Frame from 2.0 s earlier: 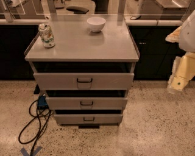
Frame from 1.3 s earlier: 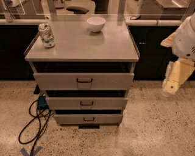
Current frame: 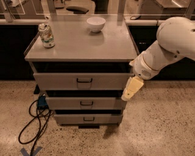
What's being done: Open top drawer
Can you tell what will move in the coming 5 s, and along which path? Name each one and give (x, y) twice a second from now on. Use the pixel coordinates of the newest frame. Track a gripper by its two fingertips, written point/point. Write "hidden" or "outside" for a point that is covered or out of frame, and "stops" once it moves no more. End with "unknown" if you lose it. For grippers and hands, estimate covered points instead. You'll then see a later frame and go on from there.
white robot gripper with yellow fingers: (129, 64)/(124, 99) (127, 63)/(122, 97) (123, 65)/(119, 98) (111, 69)/(110, 99) (107, 70)/(105, 100) (110, 70)/(106, 97) (117, 68)/(111, 92) (116, 71)/(109, 94) (115, 73)/(108, 97) (115, 74)/(109, 95) (115, 76)/(109, 91)

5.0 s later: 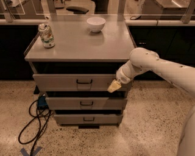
grey drawer with black handle: (84, 81) (83, 82) (83, 83) (83, 85) (83, 87) (83, 88) (83, 89) (83, 90) (83, 92) (83, 93) (83, 94)
white robot gripper with yellow fingers: (115, 76)/(109, 91) (114, 77)/(111, 86) (114, 78)/(111, 84) (113, 79)/(111, 86) (113, 81)/(112, 88) (114, 83)/(112, 90) (113, 85)/(112, 92) (114, 88)/(113, 95) (115, 92)/(114, 98) (115, 94)/(114, 100) (116, 97)/(115, 103)

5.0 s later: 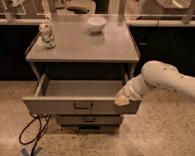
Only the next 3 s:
white robot gripper with yellow fingers: (116, 97)/(115, 103) (117, 98)/(115, 105) (117, 100)/(115, 106) (118, 101)/(117, 108) (118, 101)/(116, 108) (119, 100)/(116, 109) (120, 97)/(115, 112)

